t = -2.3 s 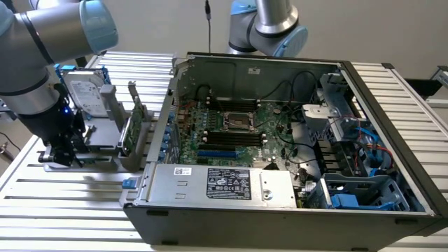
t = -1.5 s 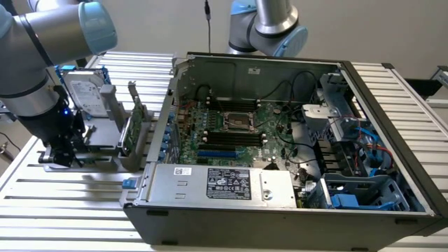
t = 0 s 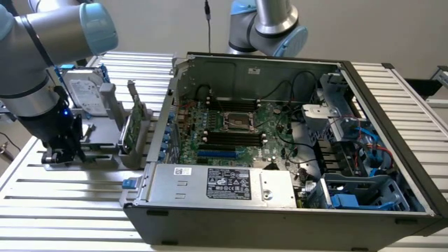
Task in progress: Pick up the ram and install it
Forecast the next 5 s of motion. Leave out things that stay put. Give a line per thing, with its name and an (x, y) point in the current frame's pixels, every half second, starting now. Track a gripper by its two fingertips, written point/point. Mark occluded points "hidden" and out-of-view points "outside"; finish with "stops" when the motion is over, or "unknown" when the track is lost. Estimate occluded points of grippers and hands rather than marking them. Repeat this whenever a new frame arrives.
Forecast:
green RAM stick: (78, 158) (78, 158) (77, 158) (74, 155) (72, 152) (69, 149) (66, 146) (63, 140) (62, 133) (62, 125) (67, 117)
gripper: (80, 161)/(79, 163) (79, 161)/(78, 163) (78, 161)/(77, 163) (78, 161)/(77, 163) (77, 159)/(76, 161) (74, 155)/(73, 157) (70, 149)/(69, 150) (65, 141)/(64, 143) (62, 134)/(61, 136) (63, 126)/(62, 128) (69, 118)/(68, 120)

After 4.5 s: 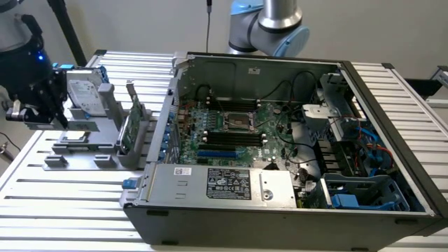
green RAM stick: (62, 125) (67, 117) (74, 110) (83, 104) (94, 100) (108, 99) (121, 97) (135, 96) (148, 95) (162, 94) (174, 94)
gripper: (63, 126)/(62, 128) (69, 118)/(68, 120) (76, 109)/(75, 111) (85, 102)/(84, 104) (97, 99)/(96, 101) (110, 98)/(109, 99) (124, 97)/(123, 98) (137, 96)/(136, 97) (150, 94)/(150, 96) (163, 94)/(163, 95) (176, 93)/(176, 95)

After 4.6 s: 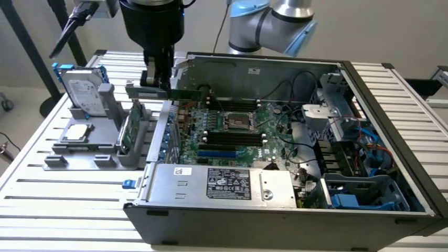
green RAM stick: (165, 94) (177, 95) (189, 95) (202, 96) (215, 97) (223, 96) (226, 92) (229, 88) (230, 88) (232, 89) (234, 89)
gripper: (166, 93)/(165, 95) (178, 93)/(178, 95) (191, 94)/(191, 95) (203, 95)/(203, 97) (216, 98)/(216, 100) (225, 96)/(225, 98) (228, 92)/(228, 93) (230, 88)/(230, 89) (232, 85)/(232, 87) (234, 87)/(234, 89) (235, 90)/(235, 91)

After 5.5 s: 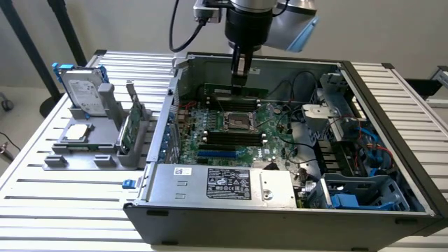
green RAM stick: (236, 91) (239, 93) (240, 95) (240, 95) (240, 96) (240, 97) (240, 99) (239, 104) (238, 108) (238, 111) (237, 115)
gripper: (237, 92)/(237, 93) (240, 94)/(240, 96) (241, 96)/(241, 97) (241, 96)/(241, 97) (241, 96)/(241, 97) (241, 96)/(241, 98) (241, 100)/(241, 101) (240, 105)/(239, 106) (239, 109)/(239, 110) (239, 112)/(239, 113) (238, 115)/(238, 117)

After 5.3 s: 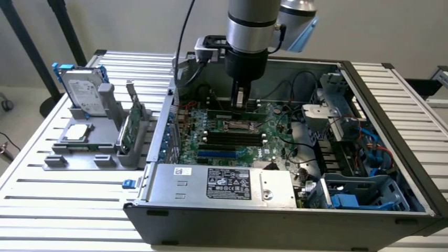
green RAM stick: (237, 117) (236, 121) (236, 124) (236, 126) (235, 129) (235, 131) (234, 133) stops
gripper: (237, 118)/(237, 119) (237, 122)/(237, 123) (236, 125)/(236, 126) (236, 127)/(236, 128) (236, 130)/(236, 131) (236, 132)/(236, 134) (236, 134)/(236, 135) (236, 135)/(236, 136) stops

